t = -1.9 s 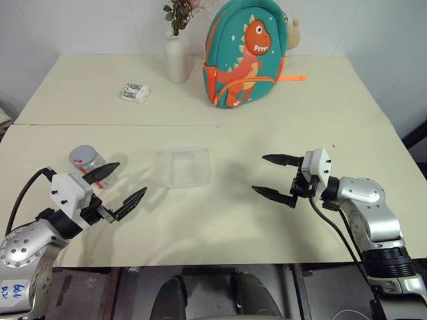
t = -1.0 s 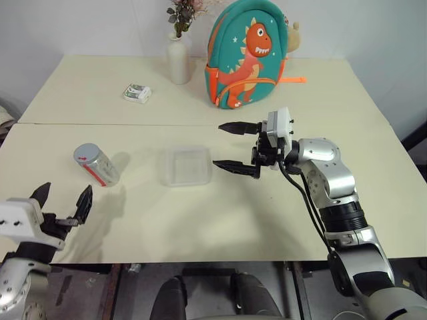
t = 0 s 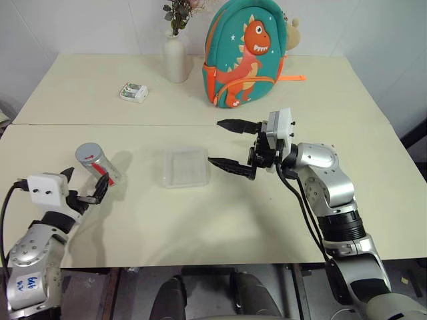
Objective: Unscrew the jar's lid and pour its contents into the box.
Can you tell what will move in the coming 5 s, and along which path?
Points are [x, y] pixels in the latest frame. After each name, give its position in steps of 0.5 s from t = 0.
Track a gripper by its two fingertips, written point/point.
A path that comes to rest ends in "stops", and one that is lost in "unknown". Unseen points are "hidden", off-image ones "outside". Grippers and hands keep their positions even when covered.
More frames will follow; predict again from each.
silver jar with red stripe: [100, 166] [98, 165] [97, 164] [99, 166] [118, 155] [154, 156] [175, 165] [183, 168] [184, 169] [191, 177] [193, 178]
gray lid with red arrow: [89, 153] [87, 153] [86, 152] [89, 153] [109, 141] [147, 141] [171, 149] [180, 153] [181, 153] [189, 162] [190, 163]
left gripper: [74, 167]/[108, 173] [76, 164]/[109, 167] [78, 160]/[110, 161] [85, 158]/[109, 157] [114, 146]/[134, 154] [155, 146]/[169, 160] [178, 154]/[188, 171] [187, 157]/[195, 174] [187, 157]/[197, 174] [195, 166]/[204, 187] [197, 168]/[206, 188]
right gripper: [217, 123]/[207, 159] [215, 124]/[207, 159] [214, 124]/[206, 159] [213, 124]/[205, 159] [219, 124]/[209, 158] [208, 123]/[198, 157] [180, 125]/[173, 161] [172, 132]/[165, 165] [169, 137]/[165, 162] [170, 151]/[180, 176] [174, 147]/[190, 179]

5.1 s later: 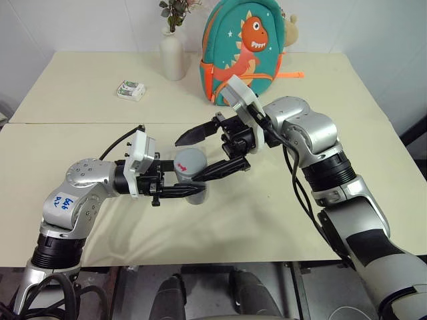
silver jar with red stripe: [193, 178] [185, 169] [185, 167] [182, 165] [183, 168] [185, 166] [185, 165] [185, 166] [184, 168] [187, 167] [185, 163]
gray lid with red arrow: [190, 163] [181, 152] [183, 150] [179, 147] [179, 151] [182, 149] [183, 148] [183, 149] [182, 152] [183, 150] [181, 145]
left gripper: [197, 167]/[206, 188] [189, 158]/[198, 176] [189, 156]/[199, 173] [186, 154]/[195, 171] [187, 157]/[197, 175] [189, 155]/[199, 173] [189, 155]/[199, 172] [189, 156]/[199, 173] [188, 158]/[198, 175] [191, 156]/[200, 173] [188, 151]/[198, 169]
right gripper: [175, 145]/[191, 179] [171, 132]/[177, 171] [164, 125]/[168, 161] [179, 119]/[181, 153] [220, 101]/[217, 129] [172, 121]/[173, 156] [168, 125]/[167, 160] [179, 124]/[181, 158] [195, 123]/[199, 156] [168, 129]/[166, 163] [169, 125]/[165, 157]

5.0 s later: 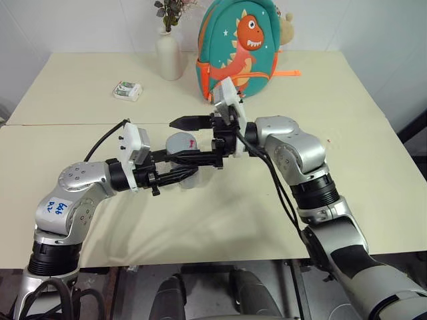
right gripper: [169, 125]/[165, 157] [211, 112]/[207, 139] [199, 113]/[201, 144] [171, 134]/[169, 168] [170, 129]/[168, 161] [180, 126]/[178, 158] [189, 123]/[189, 154] [186, 124]/[188, 156] [181, 127]/[185, 159] [175, 132]/[180, 162] [175, 139]/[177, 163]

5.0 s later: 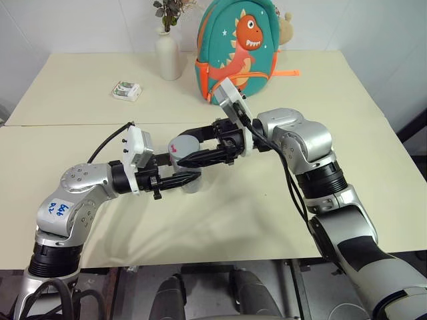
silver jar with red stripe: [188, 167] [180, 168] [170, 170] [165, 163] [149, 156] [111, 133] [125, 128] [141, 117] [151, 109] [119, 123] [86, 138]
gray lid with red arrow: [184, 148] [216, 138] [257, 125] [270, 163] [264, 171] stops
left gripper: [191, 156]/[202, 173] [183, 158]/[194, 175] [173, 160]/[184, 177] [168, 154]/[181, 171] [150, 147]/[165, 161] [111, 125]/[129, 135] [126, 122]/[142, 129] [144, 113]/[157, 116] [157, 107]/[167, 106] [116, 120]/[132, 119] [75, 134]/[97, 133]
right gripper: [175, 139]/[177, 163] [208, 130]/[207, 149] [249, 118]/[244, 132] [264, 157]/[258, 167] [266, 147]/[254, 167] [222, 126]/[220, 159] [217, 126]/[214, 157] [217, 124]/[210, 152] [215, 123]/[206, 147] [217, 125]/[210, 152] [220, 128]/[214, 156]

